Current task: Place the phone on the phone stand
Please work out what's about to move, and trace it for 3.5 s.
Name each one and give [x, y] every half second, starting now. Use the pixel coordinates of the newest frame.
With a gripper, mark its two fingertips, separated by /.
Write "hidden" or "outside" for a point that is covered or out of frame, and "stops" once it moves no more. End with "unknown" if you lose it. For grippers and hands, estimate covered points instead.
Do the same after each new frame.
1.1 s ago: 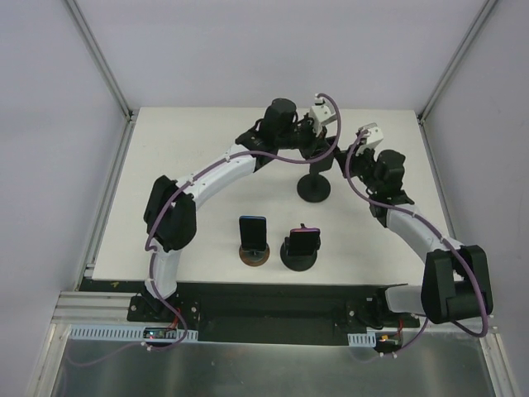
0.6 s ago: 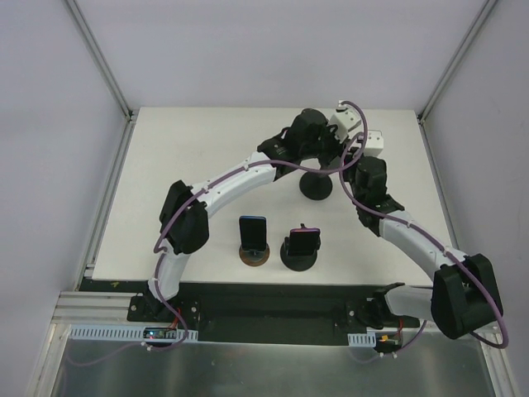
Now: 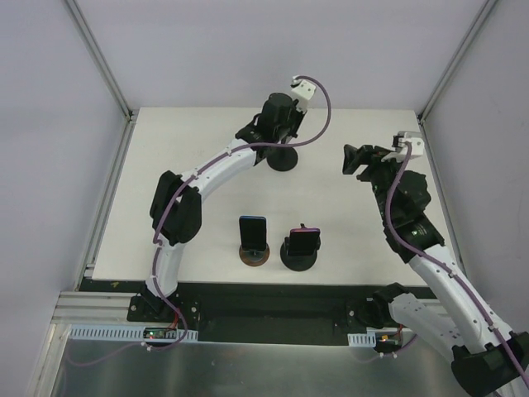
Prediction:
black phone stand with round base: [283, 151] [245, 172] [221, 213] [213, 250] [209, 247] stops
black phone: [288, 130] [248, 147] [218, 194] [211, 232] [209, 230] [205, 227] [202, 232] [200, 232]
robot's left gripper: [298, 116]/[300, 117] [260, 138]/[261, 139] [223, 185]/[224, 187] [217, 229]/[218, 231] [219, 222]/[219, 224] [215, 211]/[218, 221] [205, 191]/[219, 226] unknown
robot's right gripper: [345, 145]/[373, 147] [332, 161]/[359, 157] [328, 164]/[353, 159] [322, 165]/[346, 158] stops

